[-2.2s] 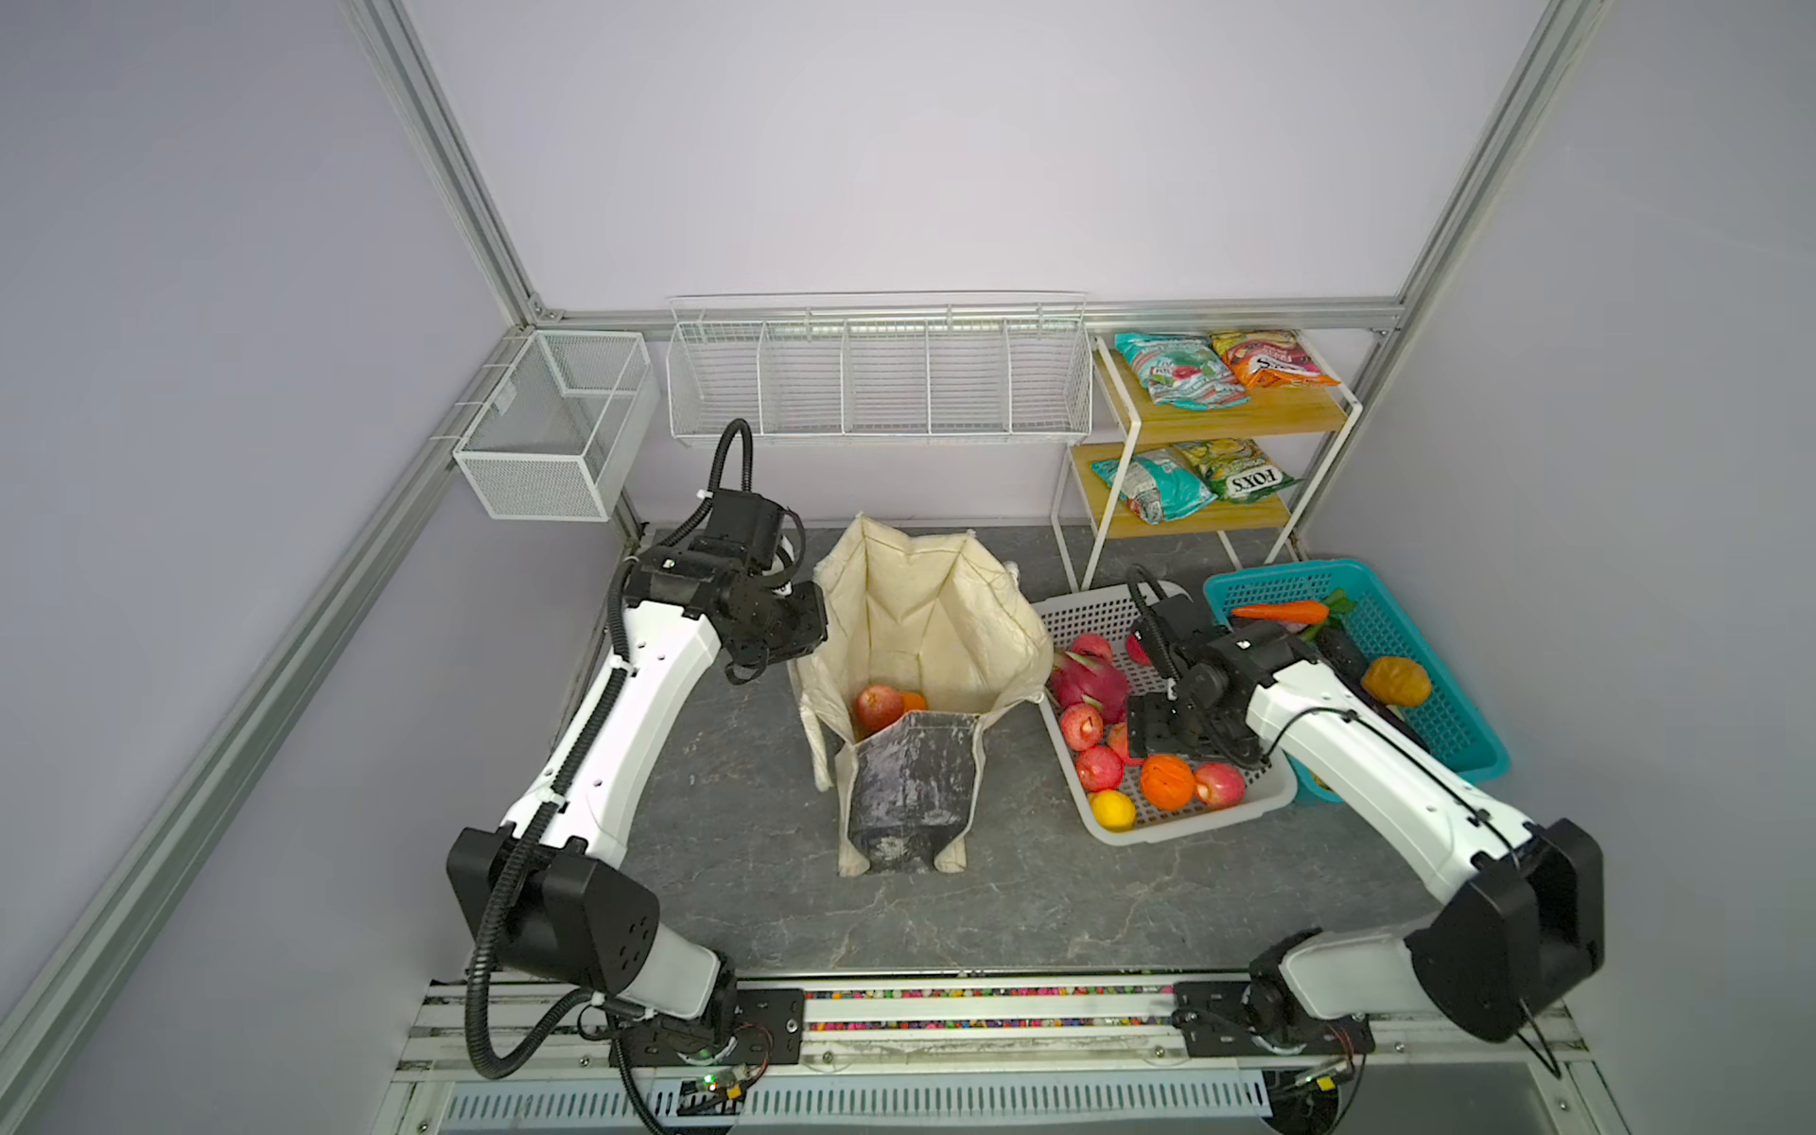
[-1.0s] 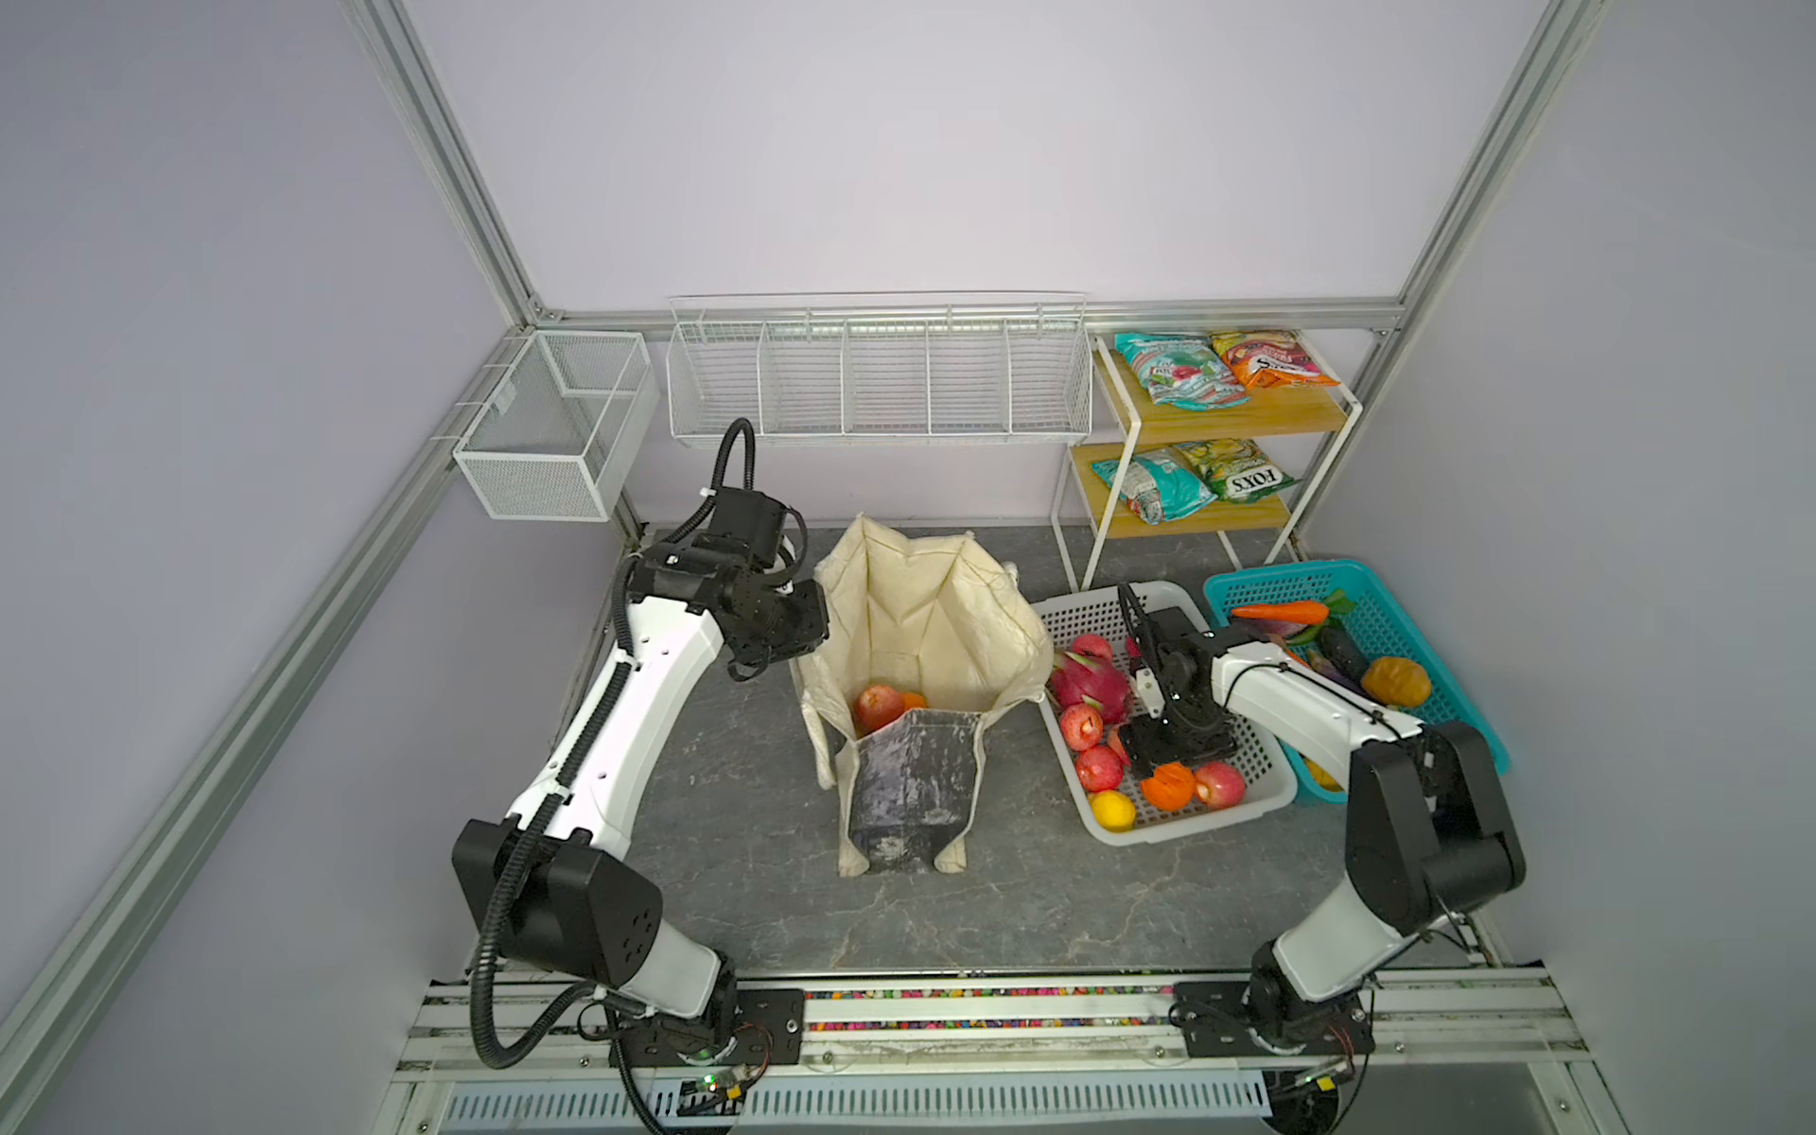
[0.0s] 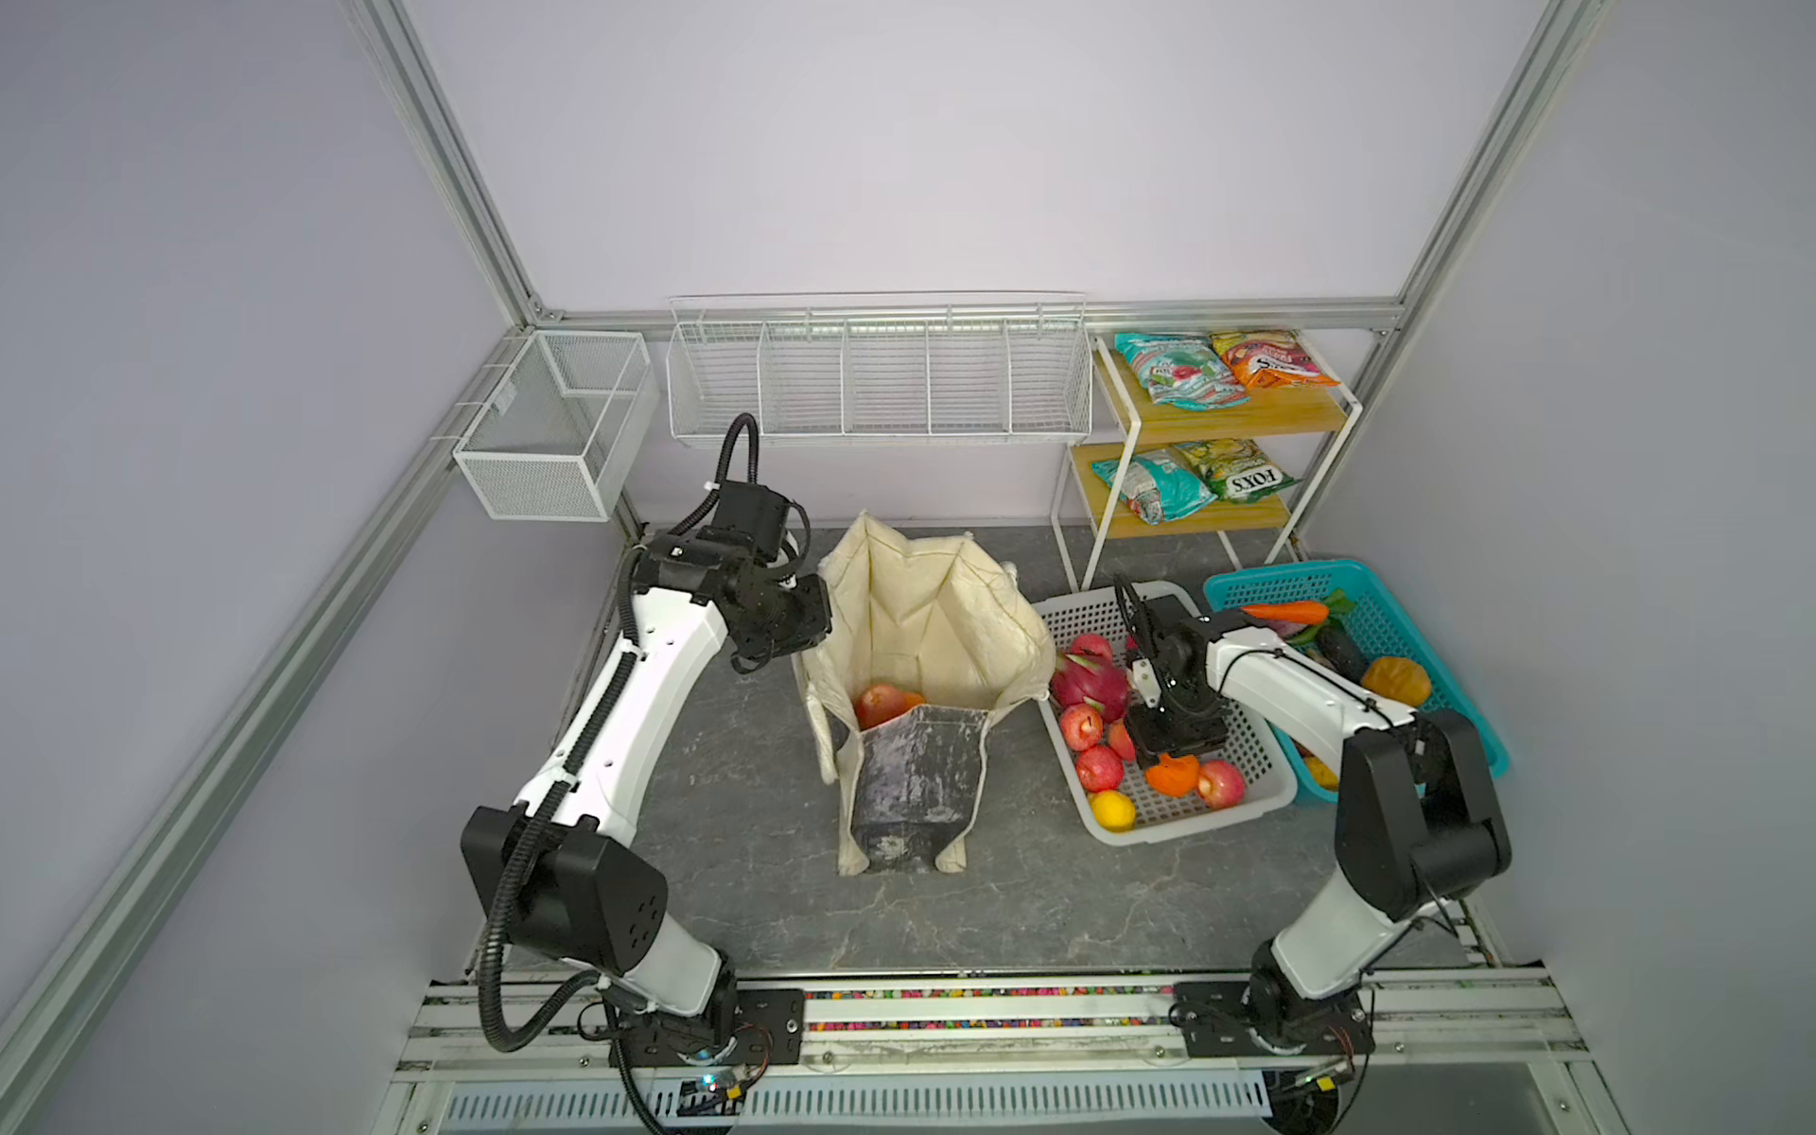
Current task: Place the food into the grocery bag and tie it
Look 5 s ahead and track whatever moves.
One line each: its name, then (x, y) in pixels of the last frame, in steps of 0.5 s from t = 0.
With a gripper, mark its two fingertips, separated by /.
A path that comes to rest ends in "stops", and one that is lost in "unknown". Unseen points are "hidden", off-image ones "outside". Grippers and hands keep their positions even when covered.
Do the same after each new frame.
orange fruit: (1169, 769) (1177, 687) (1109, 613) (1031, 639) (952, 665) (904, 683) (901, 690) (898, 696) stops
robot's right gripper: (1143, 764)/(1184, 754) (1148, 678)/(1192, 669) (1085, 593)/(1125, 592) (942, 594)/(977, 590) (892, 653)/(926, 647) (881, 690)/(914, 682) (875, 710)/(916, 698) (873, 710)/(927, 693) (873, 631)/(932, 611) (1014, 564)/(1084, 540) (1212, 591)/(1285, 611)

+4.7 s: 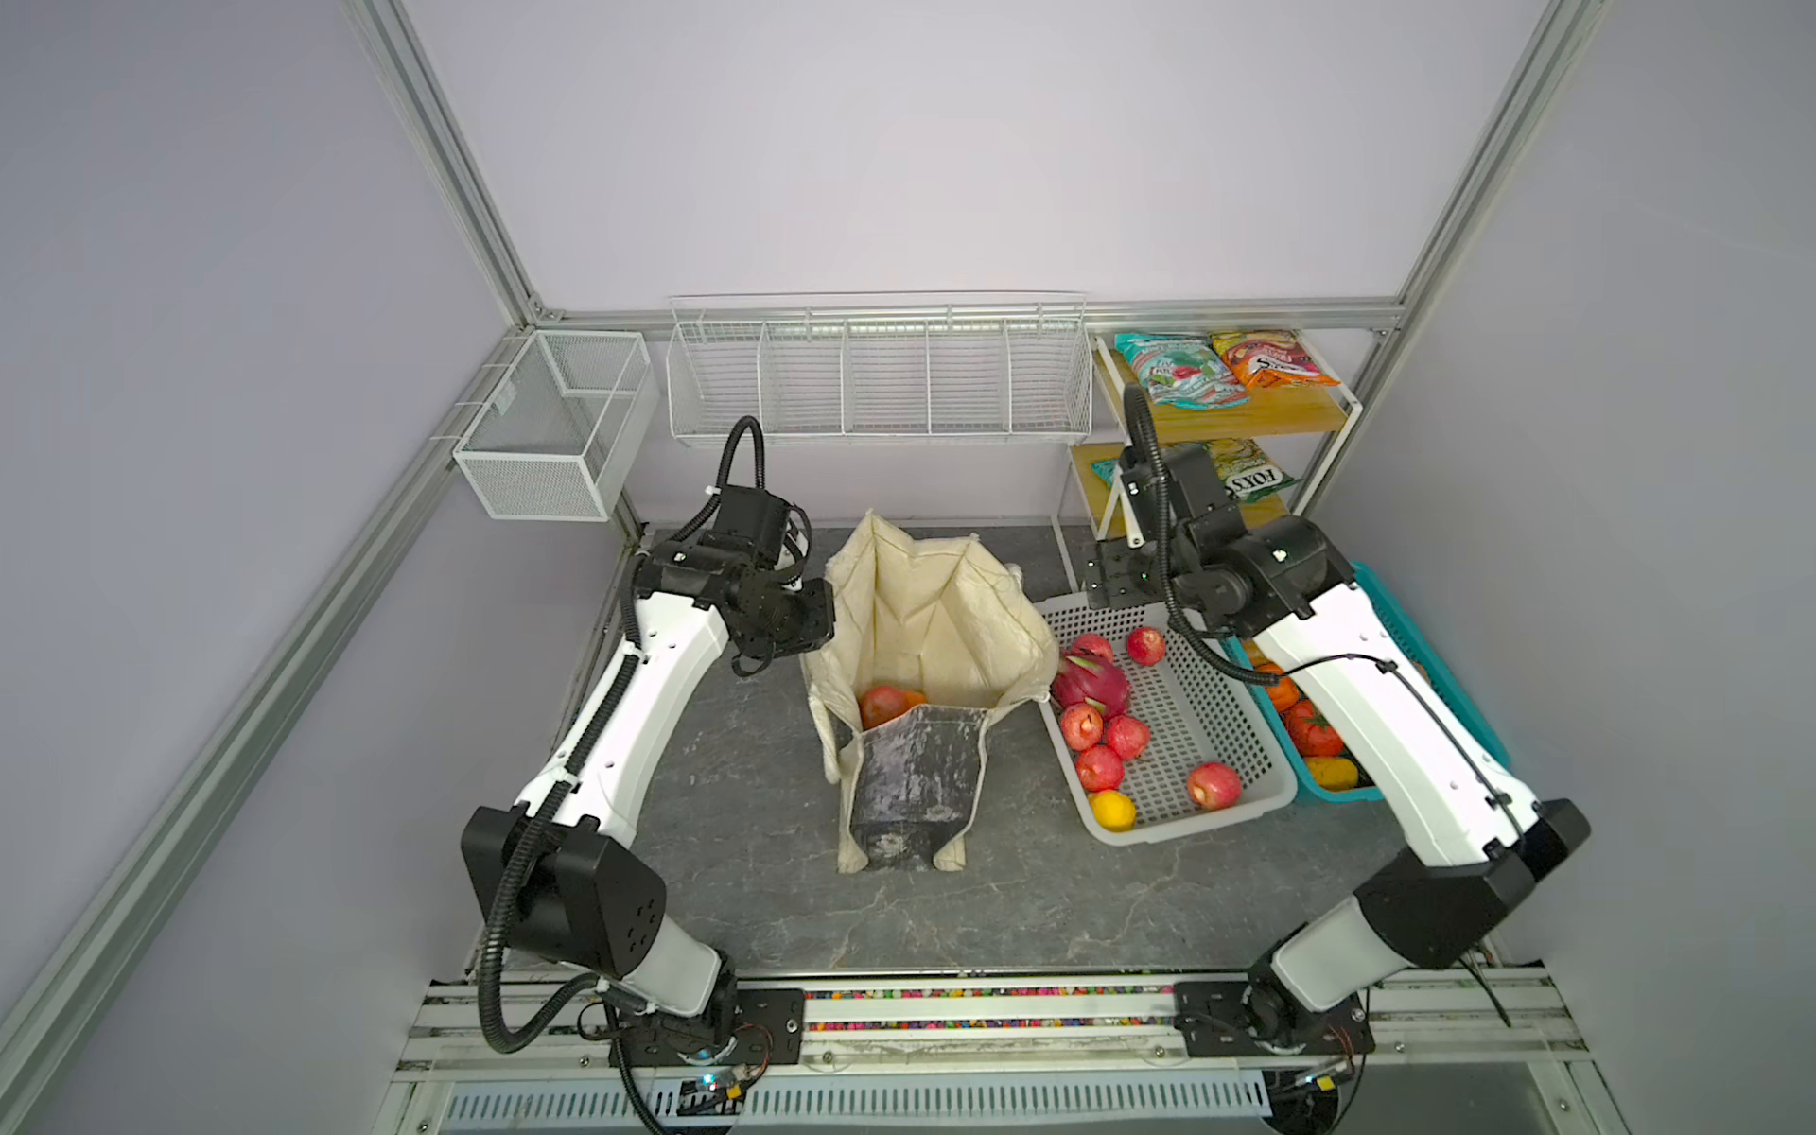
yellow pumpkin: hidden hidden hidden (1390, 681) (1390, 681) (1390, 681) (1390, 681) (1390, 681) (1388, 679) (1382, 675) (1330, 623)
robot's right gripper: (1091, 568)/(1164, 554) (1289, 612)/(1349, 660) (1358, 638)/(1394, 696) (1386, 646)/(1413, 703) (1381, 644)/(1408, 699) (1388, 648)/(1417, 702) (1392, 656)/(1420, 710) (1376, 657)/(1407, 710) (1381, 652)/(1406, 695) (1383, 660)/(1400, 694) (1345, 596)/(1367, 631)

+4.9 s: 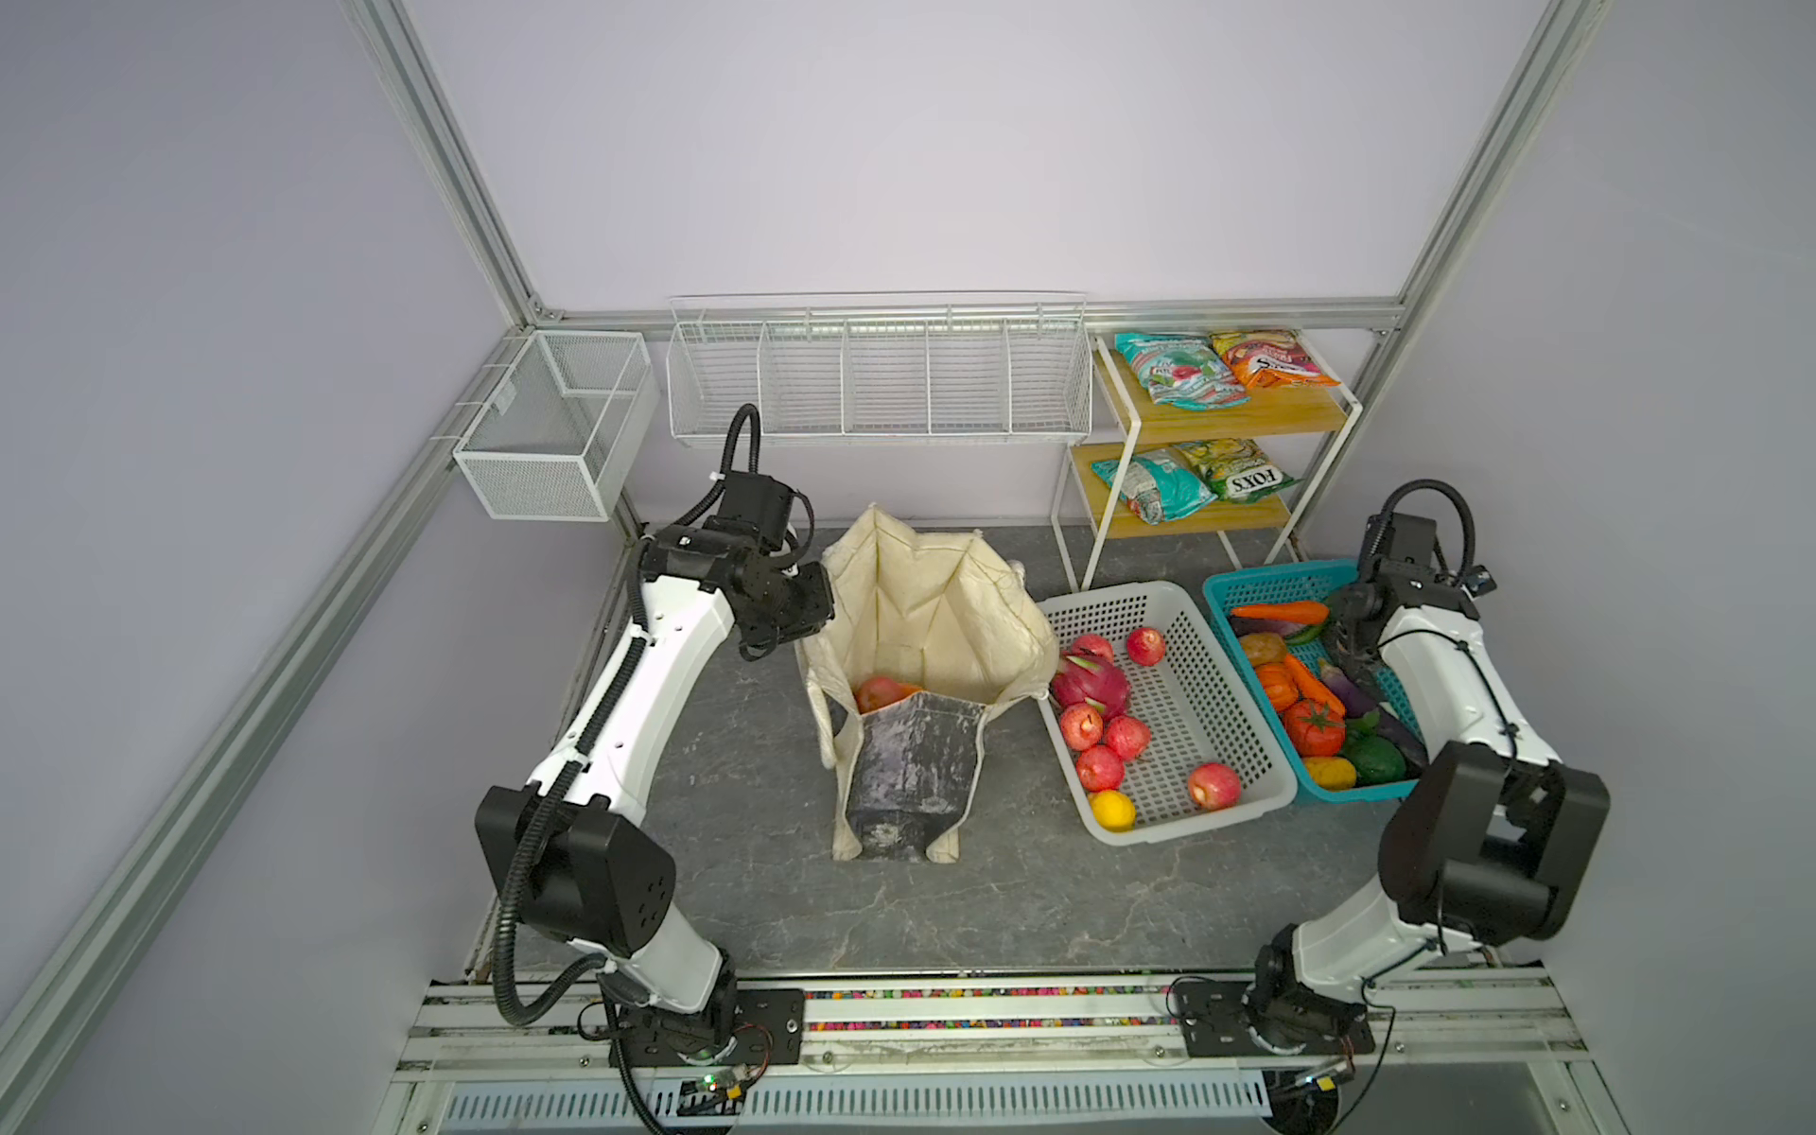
yellow pumpkin: (1356, 630) (1223, 593) (1007, 587) (926, 622) (889, 665) hidden hidden (914, 692) stops
robot's right gripper: (1365, 610)/(1385, 645) (1214, 564)/(1247, 592) (987, 573)/(1027, 576) (893, 616)/(929, 611) (863, 654)/(896, 649) (866, 684)/(900, 679) (865, 704)/(914, 697) (871, 656)/(929, 646) (947, 586)/(1015, 570) (1225, 565)/(1299, 590) (1349, 628)/(1399, 687)

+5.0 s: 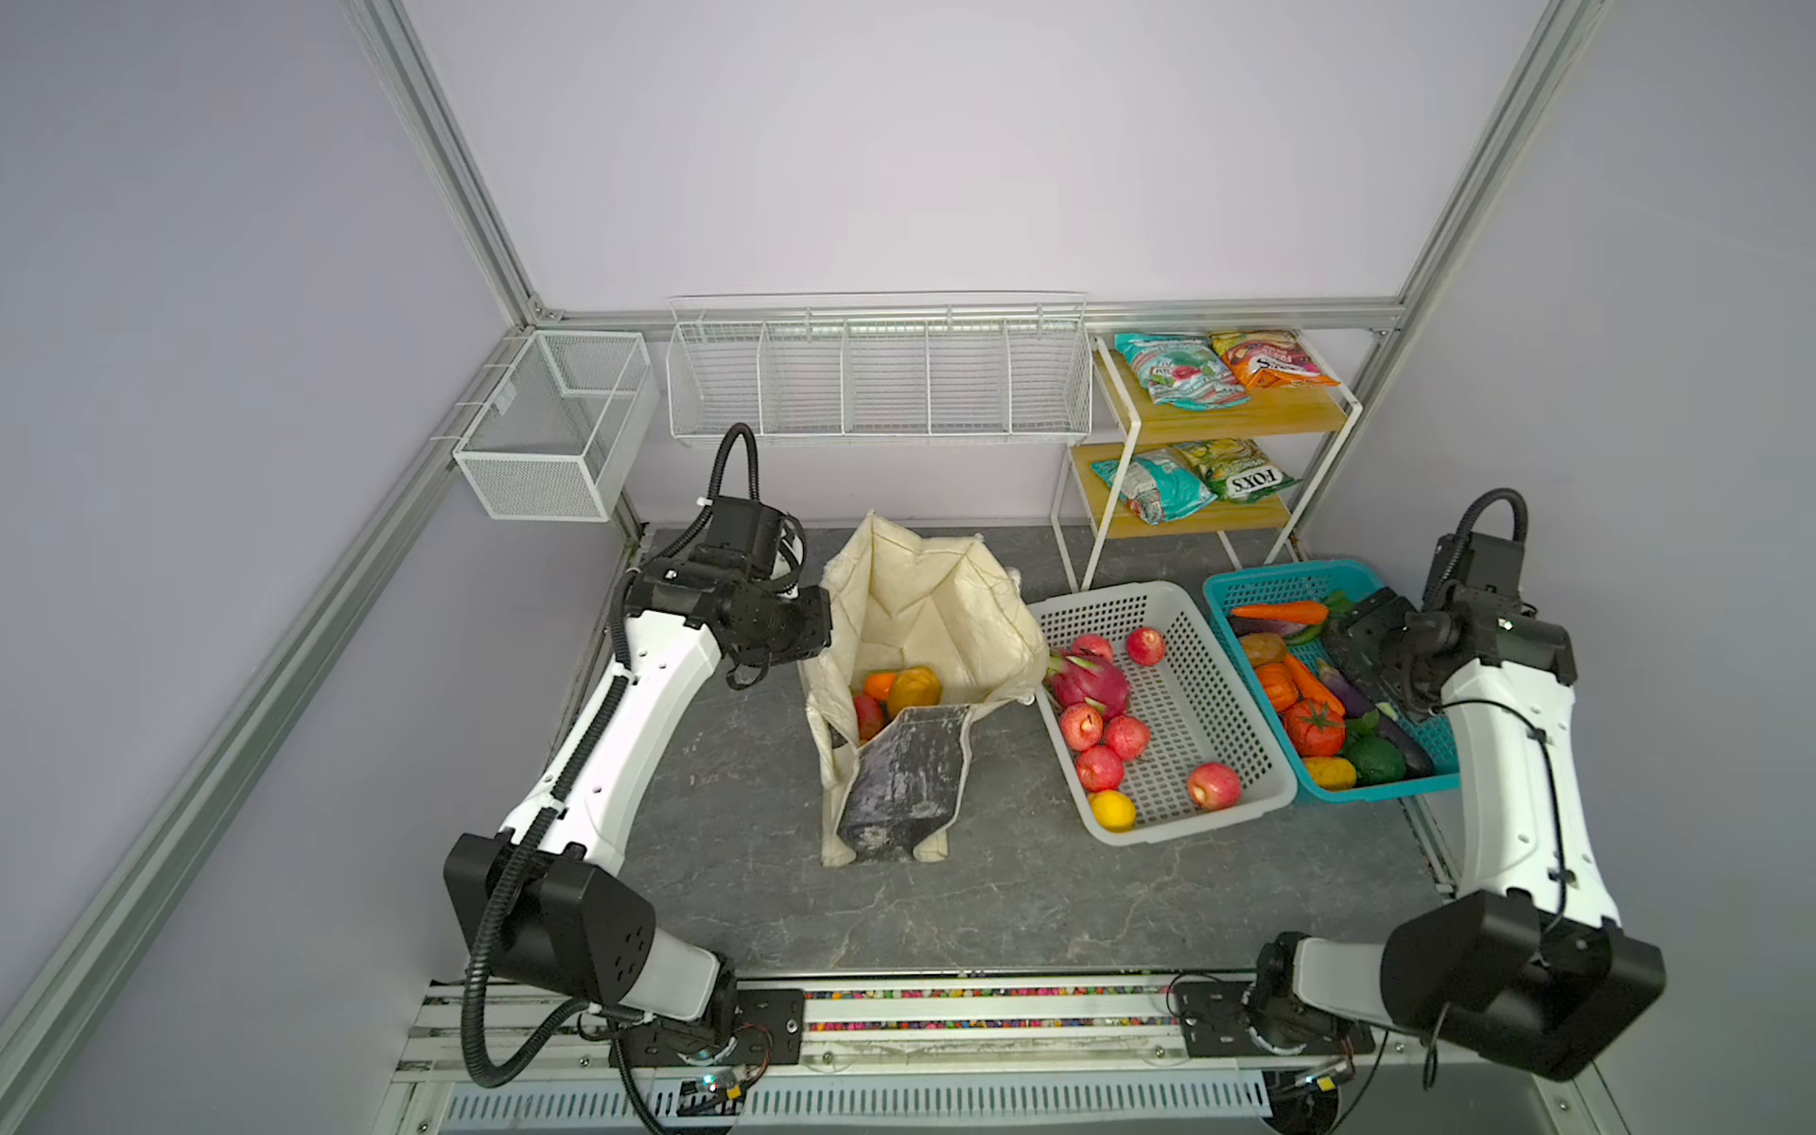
red tomato: (1314, 729) (1314, 729) (1314, 729) (1314, 729) (1314, 729) (1314, 729) (1315, 726) (1326, 701) (1289, 638) (1104, 587) (897, 624)
robot's right gripper: (1349, 628)/(1399, 687) (1319, 672)/(1354, 733) (1316, 689)/(1346, 749) (1312, 695)/(1338, 752) (1303, 687)/(1328, 740) (1302, 702)/(1327, 751) (1311, 704)/(1331, 750) (1325, 679)/(1341, 724) (1305, 611)/(1325, 662) (1094, 563)/(1133, 604) (877, 608)/(924, 627)

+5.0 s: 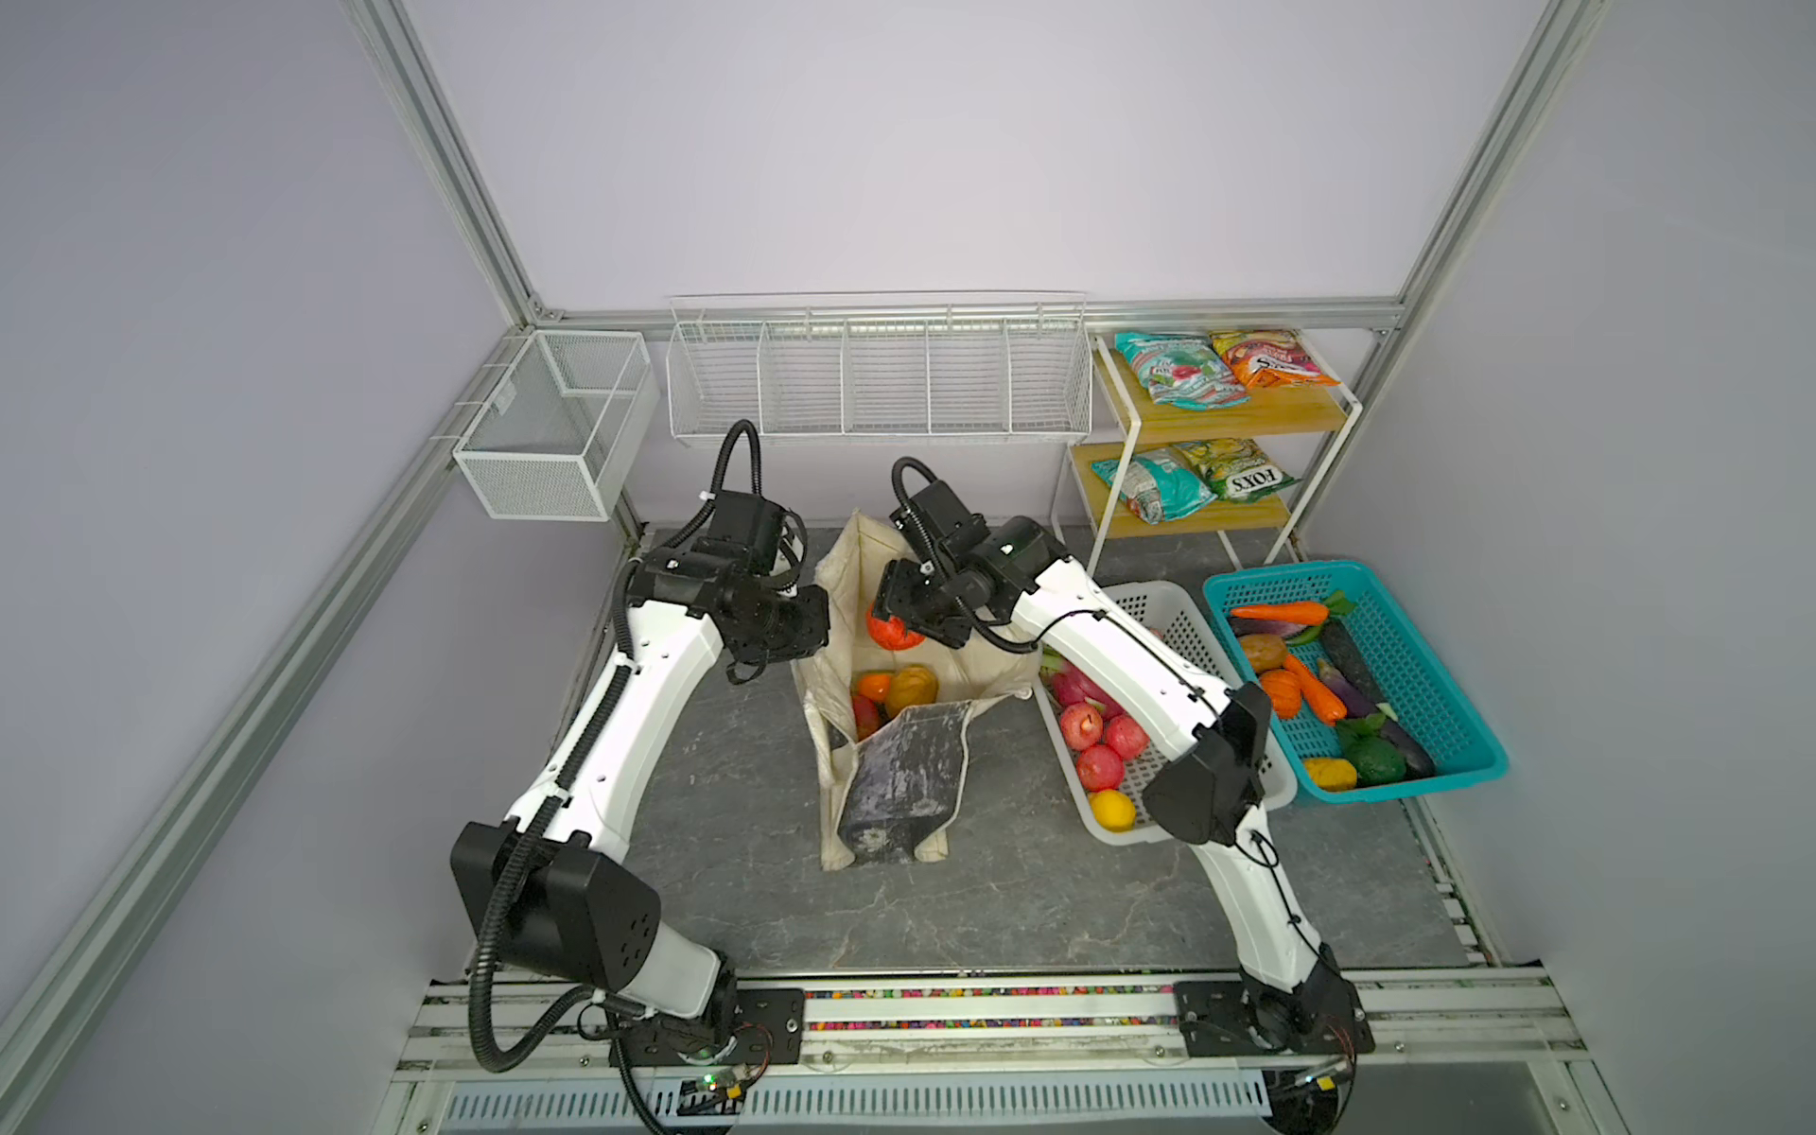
red tomato: (897, 624) (881, 652) (864, 679) (854, 702) stops
robot's left gripper: (821, 641)/(822, 641) (811, 638)/(812, 638) (785, 641)/(786, 641) stops
robot's right gripper: (877, 608)/(924, 627) (844, 679)/(890, 693) (825, 693)/(871, 709) (818, 692)/(881, 711) (827, 655)/(886, 666) (887, 546)/(954, 545) (1210, 530)/(1279, 560) (1328, 640)/(1364, 705) (1296, 656)/(1320, 721) (1282, 665)/(1303, 726) (1272, 667)/(1292, 724)

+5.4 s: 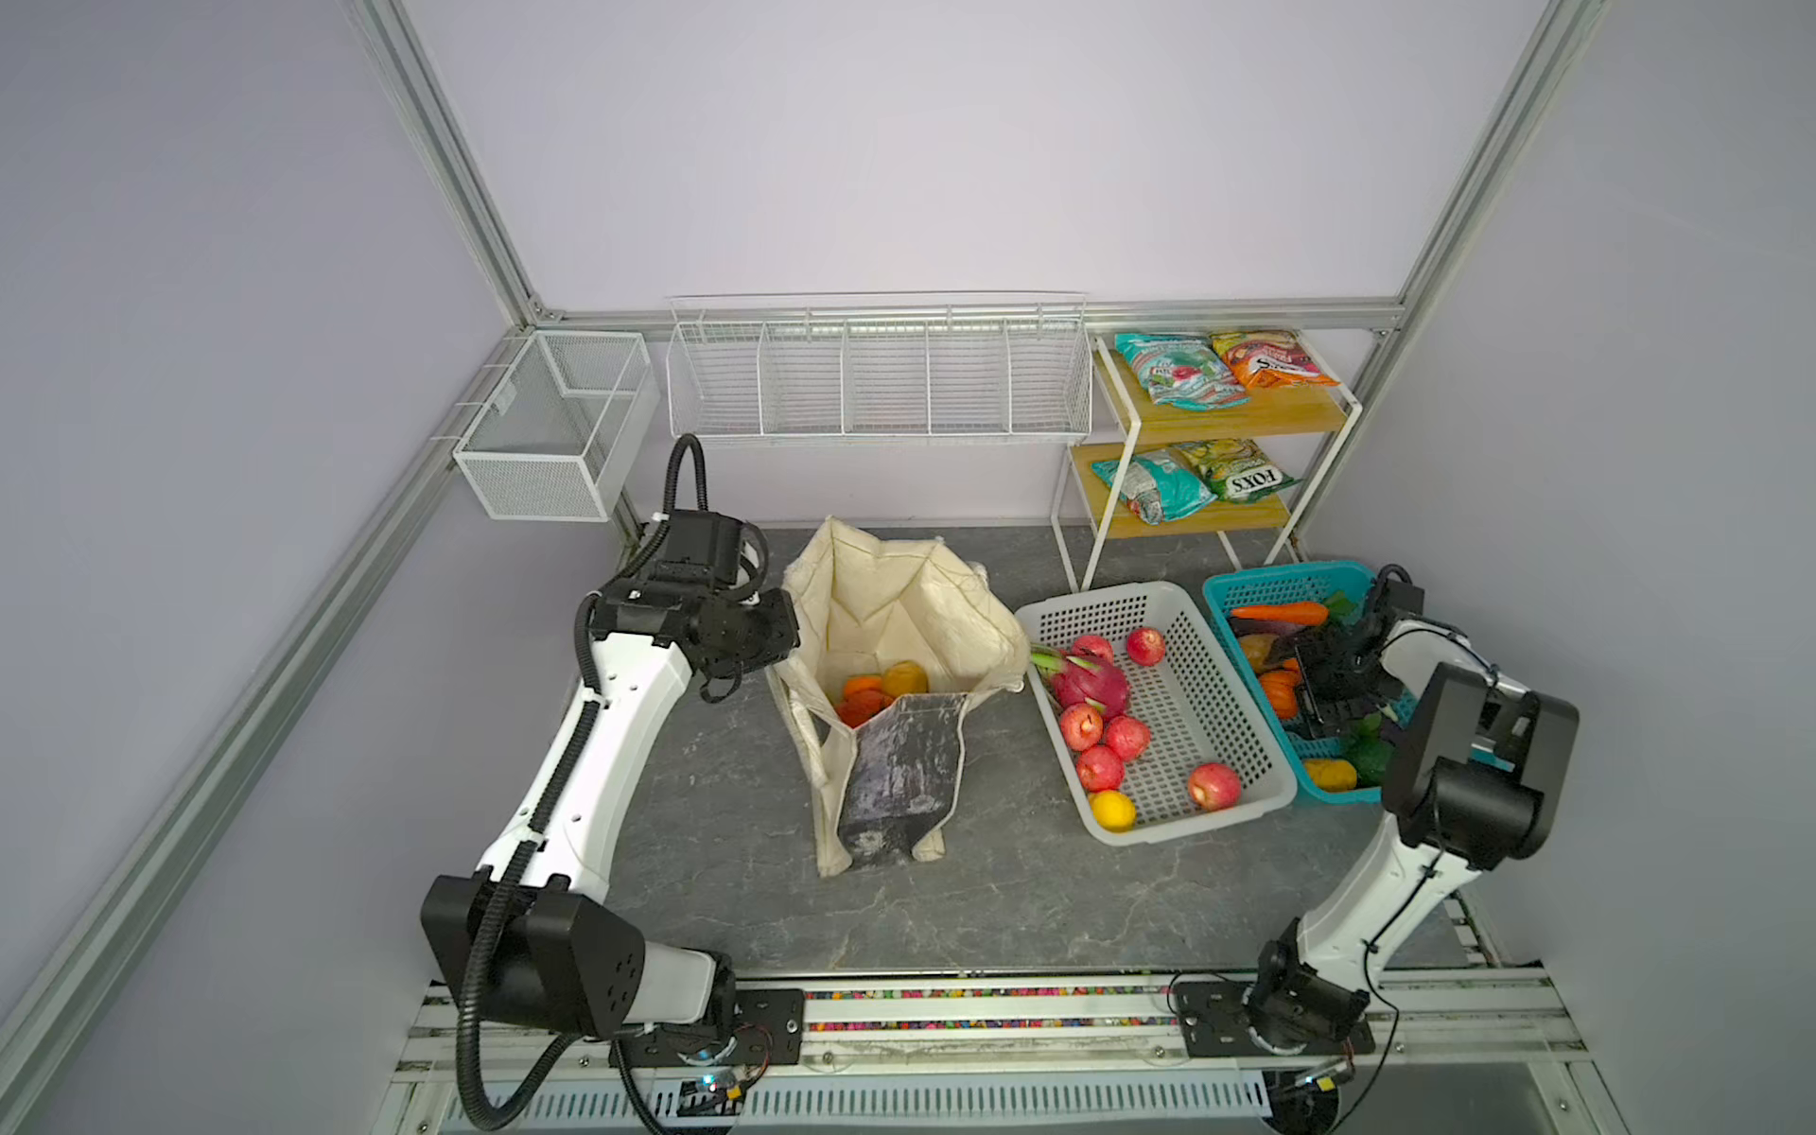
small orange pumpkin: (1283, 692) (1280, 690) (1278, 687) (1277, 684) (1277, 684) (1281, 691) (1284, 671) (1208, 644) (1017, 616) (897, 628) (888, 672)
robot's right gripper: (1267, 665)/(1286, 727) (1268, 669)/(1283, 723) (1284, 649)/(1296, 699) (1287, 626)/(1304, 690) (1259, 661)/(1280, 723) (1259, 679)/(1276, 730) (1267, 673)/(1279, 711) (1275, 582)/(1294, 622) (1032, 529)/(1068, 544) (858, 640)/(895, 634) (858, 675)/(894, 667)

